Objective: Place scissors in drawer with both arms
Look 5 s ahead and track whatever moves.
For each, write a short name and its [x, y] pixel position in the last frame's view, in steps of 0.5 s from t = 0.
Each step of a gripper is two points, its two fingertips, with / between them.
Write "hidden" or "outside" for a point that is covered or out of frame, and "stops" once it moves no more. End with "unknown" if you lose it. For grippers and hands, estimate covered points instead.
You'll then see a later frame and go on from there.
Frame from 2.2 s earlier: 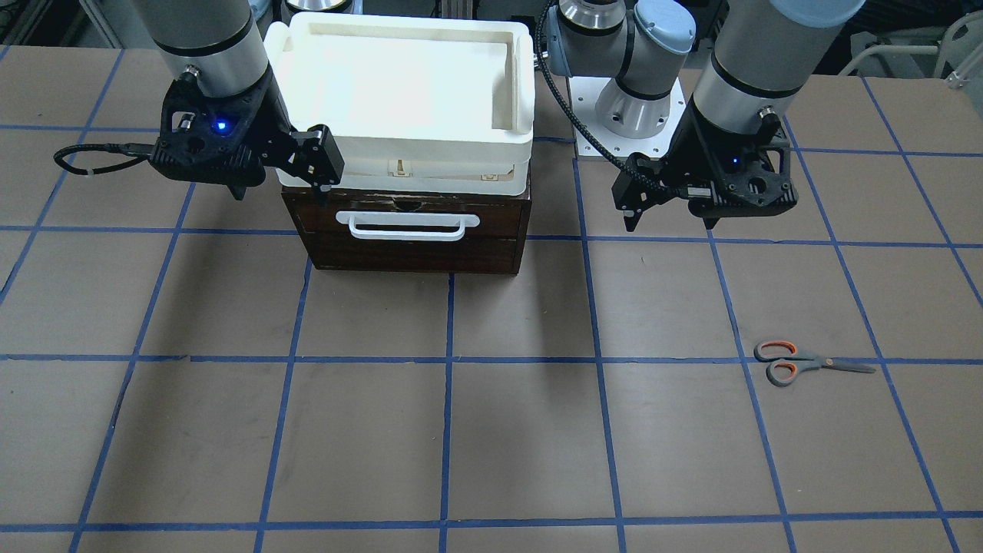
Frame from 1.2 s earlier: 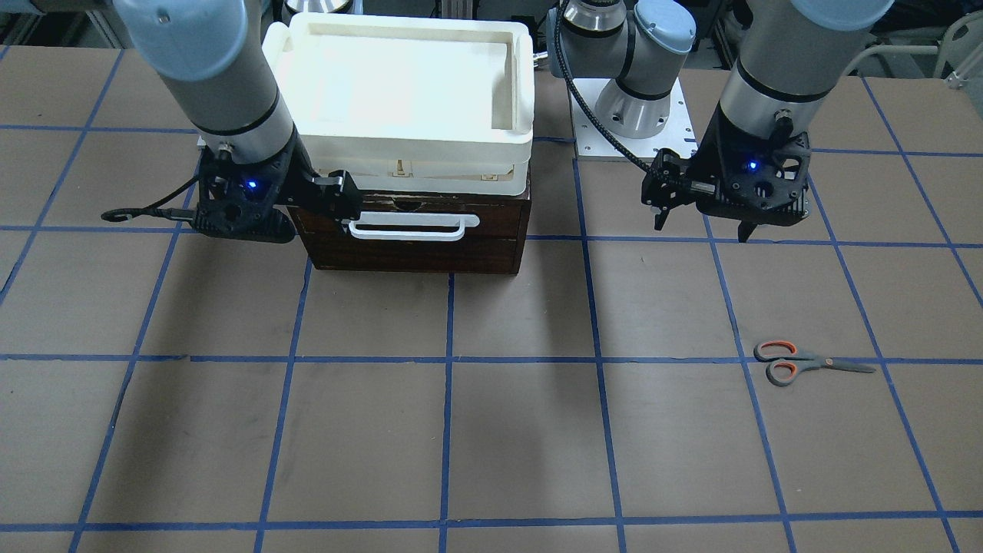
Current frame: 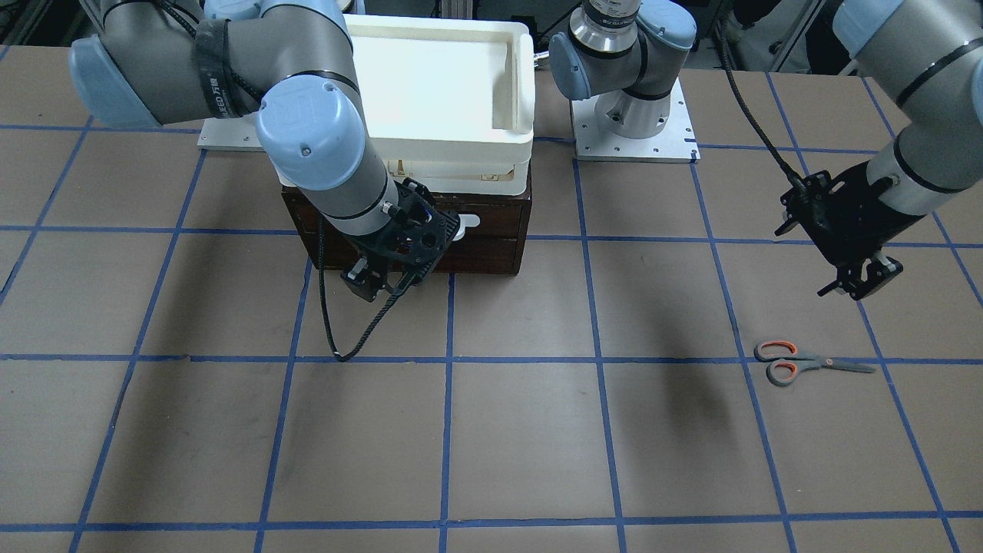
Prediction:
orange-handled scissors: [805, 363] [805, 363] [805, 363] [805, 363] [805, 363] [805, 363] [805, 363] [805, 362] [806, 361] [818, 364] [838, 366]
wooden drawer with white handle: [410, 203] [410, 203] [410, 203] [410, 203] [410, 204] [409, 215] [409, 226] [409, 238] [410, 250] [411, 256] [410, 263]
robot's left gripper: [817, 317]/[786, 262] [821, 364]/[797, 311] [827, 389]/[806, 337] [816, 393]/[805, 342] [809, 386]/[801, 337] [810, 382]/[804, 338] [806, 380]/[802, 342] [806, 376]/[804, 346] [808, 369]/[806, 354] [823, 374]/[822, 358] [842, 378]/[840, 361]
robot's right gripper: [406, 228]/[391, 284] [383, 234]/[384, 286] [382, 220]/[384, 272] [383, 220]/[385, 268] [385, 229]/[386, 272] [388, 258]/[389, 289] [387, 280]/[388, 311] [386, 298]/[387, 328] [388, 315]/[389, 345] [389, 325]/[390, 355] [389, 338]/[389, 369]

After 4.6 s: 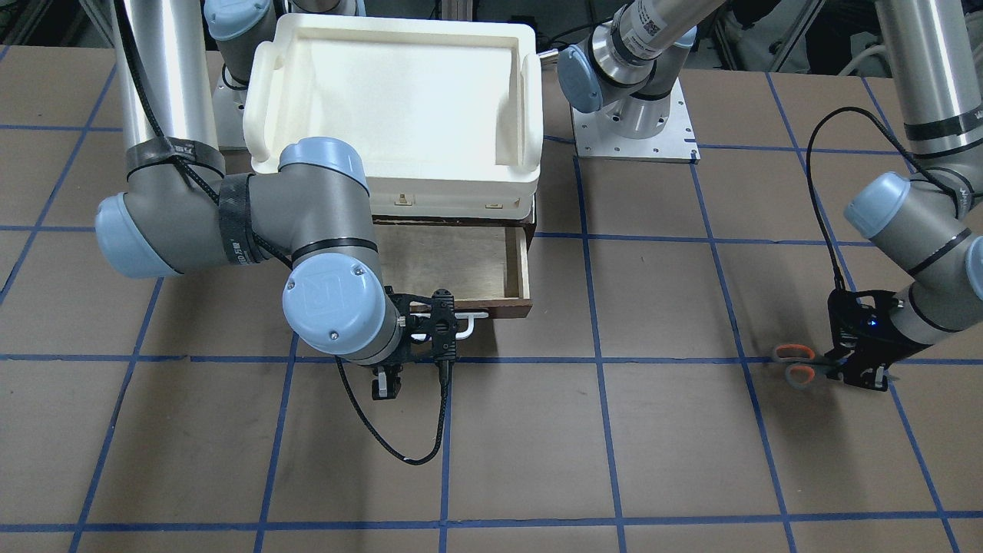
orange-handled scissors: [820, 364] [841, 366] [862, 368] [873, 369] [848, 364] [822, 360] [794, 356] [741, 343] [684, 331] [560, 302] [497, 283]
wooden drawer with white handle: [412, 257] [410, 264] [408, 272] [407, 279] stops
robot's left gripper: [826, 375]/[824, 359] [845, 378]/[843, 361] [879, 384]/[875, 366] [893, 385]/[889, 365] [855, 379]/[852, 359] [835, 375]/[832, 355] [811, 369]/[808, 349] [778, 355]/[775, 335] [700, 340]/[695, 319] [574, 309]/[570, 289] [500, 281]/[497, 262]
robot's right gripper: [390, 327]/[390, 357] [389, 339]/[389, 370] [383, 346]/[383, 377] [384, 354]/[384, 386] [385, 359]/[385, 391] [383, 353]/[381, 390] [379, 327]/[372, 392] [352, 270]/[336, 341] [315, 194]/[268, 256] [318, 180]/[243, 222] [311, 192]/[225, 208]

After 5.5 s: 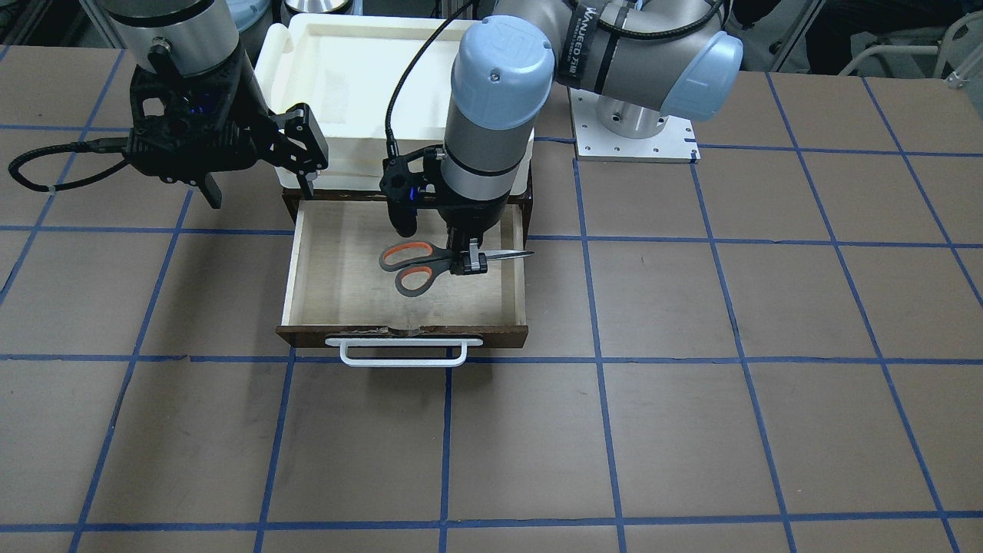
orange-handled scissors: [441, 264] [426, 264] [407, 267] [402, 269] [402, 270] [403, 274] stops
robot's left gripper: [459, 268]/[455, 249] [434, 269]/[432, 250] [417, 271]/[415, 253] [415, 269]/[413, 252] [416, 272]/[414, 255] [416, 270]/[405, 227] [461, 267]/[440, 220] [584, 275]/[542, 230] [692, 255]/[633, 223] [720, 230]/[656, 218] [712, 207]/[648, 204]
robot's right gripper: [306, 194]/[221, 199] [292, 198]/[208, 199] [292, 198]/[208, 197] [285, 198]/[200, 197] [275, 200]/[188, 196] [275, 199]/[188, 196] [275, 200]/[189, 197] [277, 202]/[191, 199] [282, 205]/[197, 203] stops

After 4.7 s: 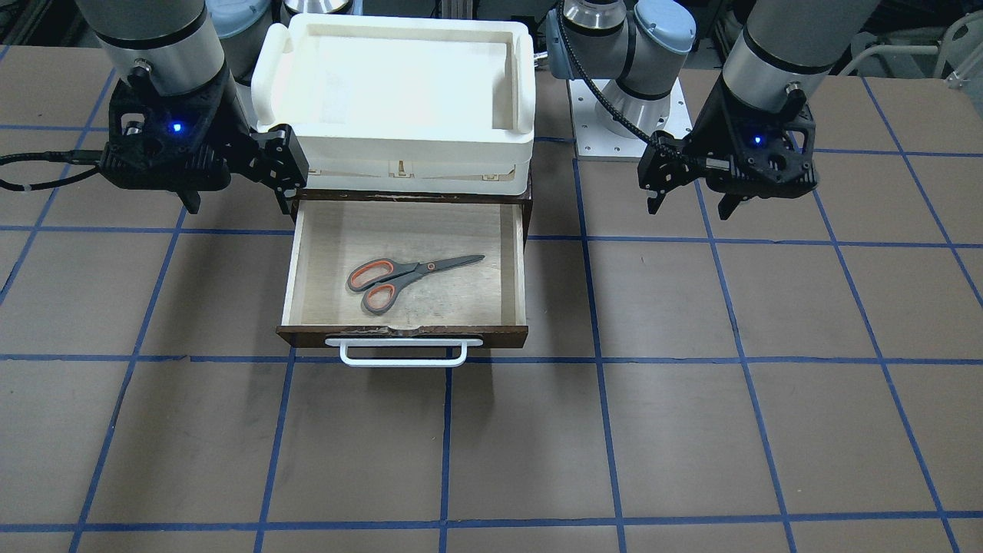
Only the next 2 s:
robot's left gripper: [716, 217]/[652, 211] [714, 202]/[648, 199] [714, 190]/[640, 187] [713, 181]/[638, 177] [712, 180]/[638, 176]

